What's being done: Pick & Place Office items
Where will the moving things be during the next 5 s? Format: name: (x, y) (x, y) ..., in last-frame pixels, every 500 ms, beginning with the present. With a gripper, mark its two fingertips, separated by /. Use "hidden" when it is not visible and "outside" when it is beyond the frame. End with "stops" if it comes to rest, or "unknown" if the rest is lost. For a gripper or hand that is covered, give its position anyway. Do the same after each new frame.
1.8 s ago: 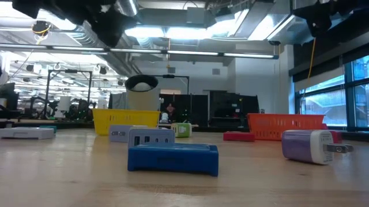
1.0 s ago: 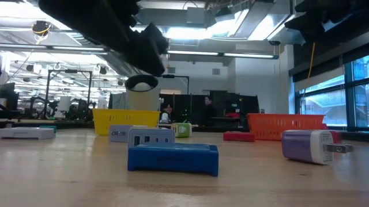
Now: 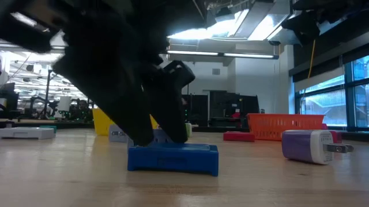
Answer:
blue battery charger: (173, 159) (177, 158) (191, 157) (206, 155) (216, 154) (220, 153) (223, 153) (223, 153) (223, 153) (227, 153) (231, 153)
lavender multi-port USB charger: (152, 141) (149, 141) (136, 139) (124, 137) (116, 136) stops
robot's left gripper: (181, 140)/(149, 141) (184, 137)/(162, 141) (183, 147)/(167, 152) (190, 154)/(182, 162) (189, 157)/(187, 165) (191, 149)/(210, 142) (192, 126)/(234, 103) (187, 135)/(232, 114) (193, 153)/(242, 133) (191, 161)/(240, 146) (174, 162)/(216, 155)
robot's right gripper: (293, 9)/(282, 26) (293, 0)/(281, 21) outside/(279, 17) outside/(284, 8) outside outside outside outside outside outside outside

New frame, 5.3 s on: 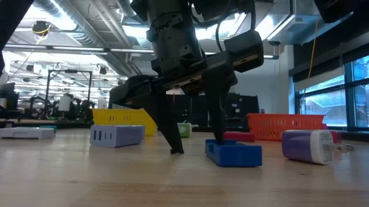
blue battery charger: (233, 153) (203, 153) (173, 153) (167, 153) (167, 153) (164, 153) (160, 152) (164, 136) (180, 95) (196, 55) (170, 28)
robot's left gripper: (169, 163)/(206, 157) (137, 164)/(169, 163) (130, 139)/(168, 137) (155, 128)/(205, 112) (147, 137)/(196, 126) (147, 162)/(196, 156) (140, 165)/(171, 164) (140, 172)/(163, 174) (159, 157)/(177, 158) (198, 60)/(211, 56) (166, 8)/(175, 6)

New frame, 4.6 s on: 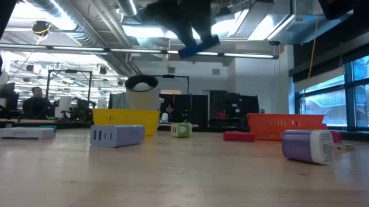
blue battery charger: (199, 47) (162, 23) (138, 36) (127, 74) (121, 109) hidden hidden hidden hidden hidden hidden
robot's left gripper: (195, 48)/(206, 44) (158, 7)/(166, 5) (140, 35)/(145, 28) (126, 79)/(131, 75) (117, 110)/(122, 106) (113, 119)/(120, 115) (126, 107)/(135, 99) (134, 76)/(144, 63) (119, 100)/(136, 90) (118, 114)/(136, 112) (118, 115)/(135, 114)

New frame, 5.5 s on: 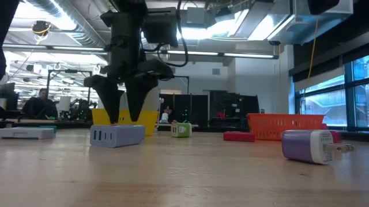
lavender wall charger: (127, 133) (129, 132) (131, 132) (162, 101) (200, 63) (225, 15) (229, 0) hidden hidden hidden hidden
robot's left gripper: (115, 122)/(134, 121) (117, 126)/(136, 125) (119, 137)/(138, 137) (120, 139)/(136, 137) (186, 92)/(196, 73) (226, 23)/outside (231, 6)/outside outside outside outside outside
robot's right gripper: outside outside outside outside outside (291, 9)/(271, 19) outside outside outside outside outside

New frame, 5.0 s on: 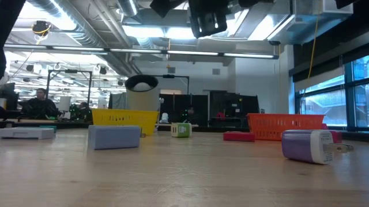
lavender wall charger: hidden hidden hidden hidden hidden hidden (292, 76) (298, 94) (295, 106) (291, 109) hidden
robot's left gripper: outside outside outside (217, 16)/outside (174, 10)/outside (152, 41)/(155, 29) (155, 32)/(156, 19) (157, 29)/(158, 11) (157, 30)/(158, 11) (157, 29)/(157, 8) (157, 28)/(157, 8)
robot's right gripper: outside outside outside outside outside/(258, 8) (272, 47)/(272, 52) (292, 73)/(294, 77) (298, 96)/(302, 98) (292, 103)/(295, 105) (285, 102)/(292, 105) (282, 96)/(288, 100)

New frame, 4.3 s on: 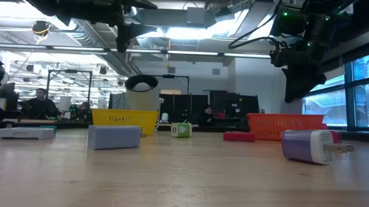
robot's left gripper: (157, 29)/(157, 9) (157, 29)/(157, 8) (155, 31)/(155, 10) (150, 35)/(148, 14) (153, 28)/(148, 7) (152, 17)/outside (151, 16)/outside (151, 20)/outside stops
robot's right gripper: (287, 103)/(292, 105) (286, 102)/(292, 105) (271, 74)/(278, 81) (291, 65)/(299, 74) (290, 80)/(297, 85) (310, 69)/(317, 76) (330, 64)/(338, 72) (342, 82)/(350, 89) (331, 98)/(339, 102) (327, 117)/(337, 120) (323, 127)/(333, 130)

